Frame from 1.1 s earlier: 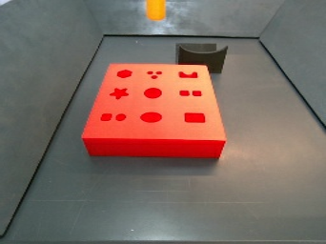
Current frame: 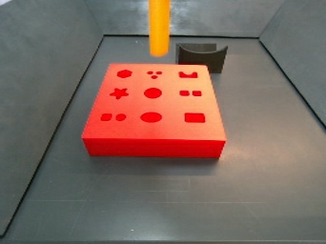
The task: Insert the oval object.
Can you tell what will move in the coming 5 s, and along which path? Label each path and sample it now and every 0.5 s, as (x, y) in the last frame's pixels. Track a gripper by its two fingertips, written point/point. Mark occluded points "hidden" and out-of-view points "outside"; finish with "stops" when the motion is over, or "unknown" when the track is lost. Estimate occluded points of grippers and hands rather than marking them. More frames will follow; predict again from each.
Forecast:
orange oval peg: (159, 24) (155, 36) (151, 47) (151, 56) (151, 67) (154, 82) (151, 87) (148, 87) (150, 89) (152, 93) (152, 99)
gripper: outside (168, 21)/(143, 16) (159, 43)/(143, 34) (153, 51)/(147, 40) (150, 66)/(152, 53) (151, 82)/(153, 68) (151, 88)/(154, 74) (147, 89)/(151, 76) (149, 89)/(152, 77) (149, 91)/(152, 78) (149, 100)/(152, 87)

